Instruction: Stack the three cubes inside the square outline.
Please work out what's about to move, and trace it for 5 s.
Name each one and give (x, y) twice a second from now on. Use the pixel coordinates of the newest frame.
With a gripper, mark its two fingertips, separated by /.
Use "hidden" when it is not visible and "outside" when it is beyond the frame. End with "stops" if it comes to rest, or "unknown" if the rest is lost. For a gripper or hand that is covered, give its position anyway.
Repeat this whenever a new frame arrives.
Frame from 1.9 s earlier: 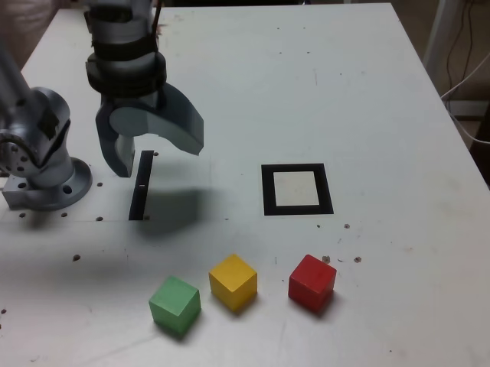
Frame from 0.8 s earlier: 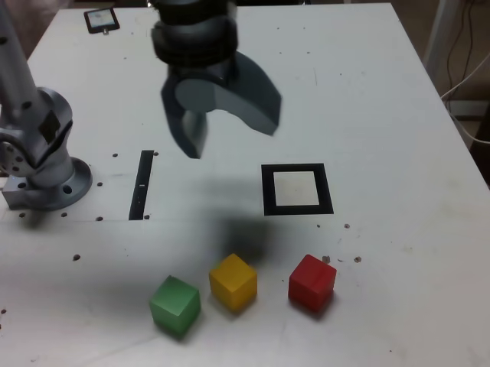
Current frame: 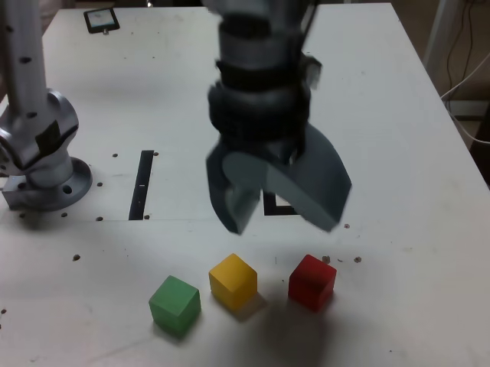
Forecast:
red cube: (312, 283) (312, 283) (312, 283) (307, 282) (302, 281) (297, 242) (292, 195) (289, 169) (291, 178) stops
gripper: (335, 244)/(249, 218) (347, 292)/(267, 261) (350, 311)/(277, 280) (330, 306)/(282, 285) (323, 302)/(288, 285) (320, 269)/(295, 259) (309, 182)/(287, 175) (302, 182)/(280, 176) (336, 196)/(277, 181) (334, 190)/(266, 173) (281, 245)/(214, 204)

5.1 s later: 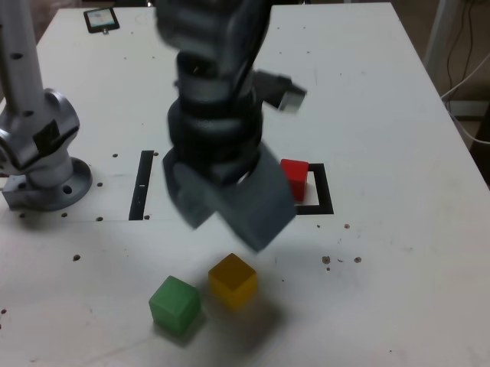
yellow cube: (233, 282) (233, 282) (235, 286) (244, 262) (255, 231) (281, 156) (284, 137) (287, 149) (290, 151) (289, 154) (289, 156)
gripper: (273, 264)/(210, 217) (273, 311)/(221, 258) (267, 313)/(226, 271) (242, 298)/(229, 284) (233, 287)/(223, 277) (287, 160)/(274, 154) (286, 139)/(272, 136) (292, 154)/(279, 152) (300, 155)/(282, 152) (328, 162)/(276, 154) (340, 159)/(270, 148)

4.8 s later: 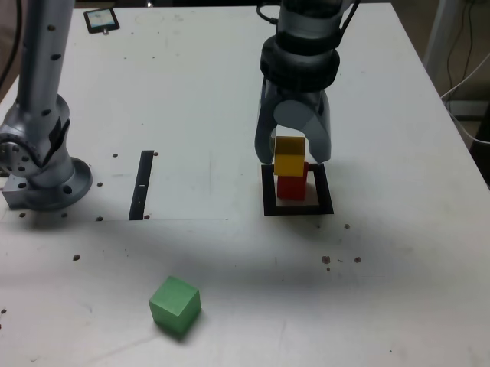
green cube: (175, 305) (175, 305) (175, 305) (175, 305) (175, 305) (175, 305) (175, 305) (175, 305) (189, 265) (204, 226) (263, 137)
gripper: (340, 162)/(271, 151) (313, 156)/(240, 139) (237, 239)/(162, 204) (212, 284)/(133, 253) (215, 311)/(139, 279) (222, 308)/(146, 283) (206, 318)/(145, 299) (191, 309)/(160, 300) (178, 308)/(163, 303) (209, 230)/(194, 226) (282, 122)/(268, 120)

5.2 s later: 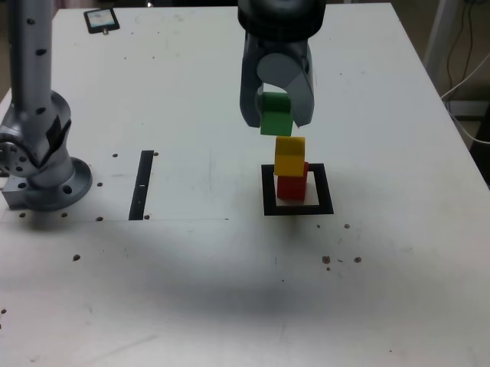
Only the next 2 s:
green cube: (276, 114) (287, 121) (289, 131) (292, 134) (292, 136)
gripper: (280, 118)/(267, 116) (294, 126)/(279, 125) (317, 137)/(278, 133) (350, 138)/(276, 130) (340, 130)/(265, 123)

